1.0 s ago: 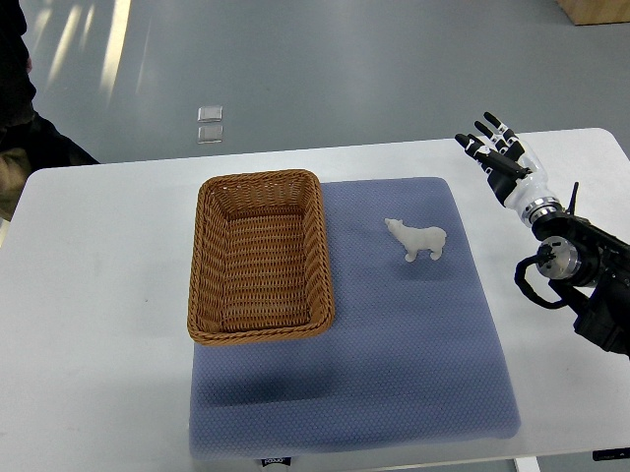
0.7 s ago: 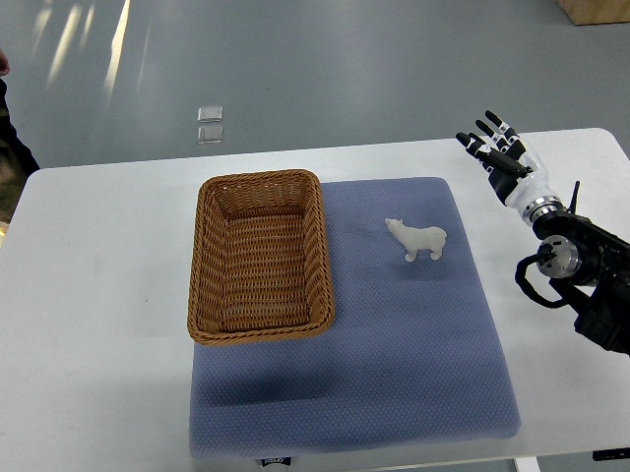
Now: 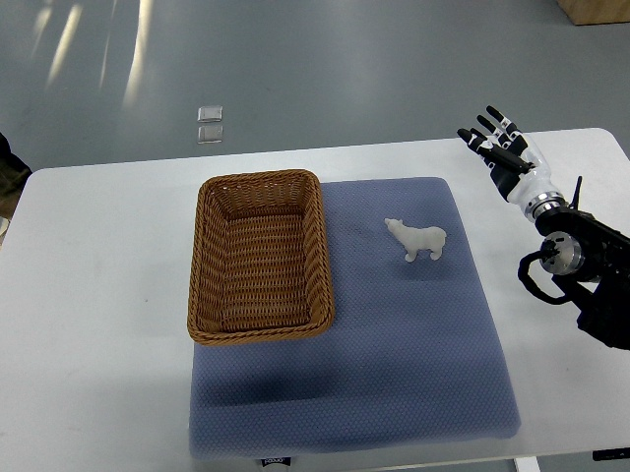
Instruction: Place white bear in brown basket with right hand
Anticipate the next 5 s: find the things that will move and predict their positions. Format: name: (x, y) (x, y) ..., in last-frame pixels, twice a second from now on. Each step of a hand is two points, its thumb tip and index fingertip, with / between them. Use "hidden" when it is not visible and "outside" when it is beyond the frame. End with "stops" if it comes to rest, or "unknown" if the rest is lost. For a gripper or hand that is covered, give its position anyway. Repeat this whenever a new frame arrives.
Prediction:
white toy bear: (417, 239) (417, 239) (417, 239) (417, 239) (417, 239) (417, 239) (417, 239) (418, 239) (419, 238) (396, 193) (333, 180)
five-fingered robot hand: (460, 132)/(489, 108) (460, 130)/(489, 105) (445, 150)/(463, 108) (432, 178)/(434, 121) (438, 221)/(416, 165) (442, 257)/(403, 203) (439, 259)/(402, 216) (433, 255)/(401, 220) (431, 250)/(407, 223) (409, 204)/(386, 180) (351, 180)/(322, 156)

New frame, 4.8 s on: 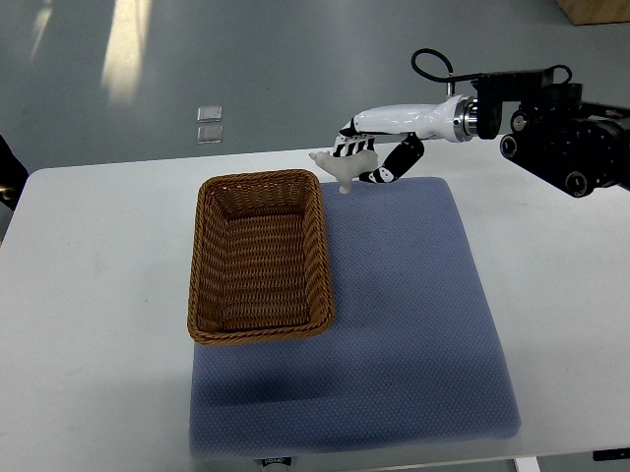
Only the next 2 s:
white toy bear: (345, 168) (316, 197) (286, 226) (261, 249) (260, 252)
five-fingered robot hand: (361, 178)/(335, 154) (338, 183)/(303, 157) (314, 189)/(271, 160) (313, 180)/(272, 147) (397, 119)/(401, 71)

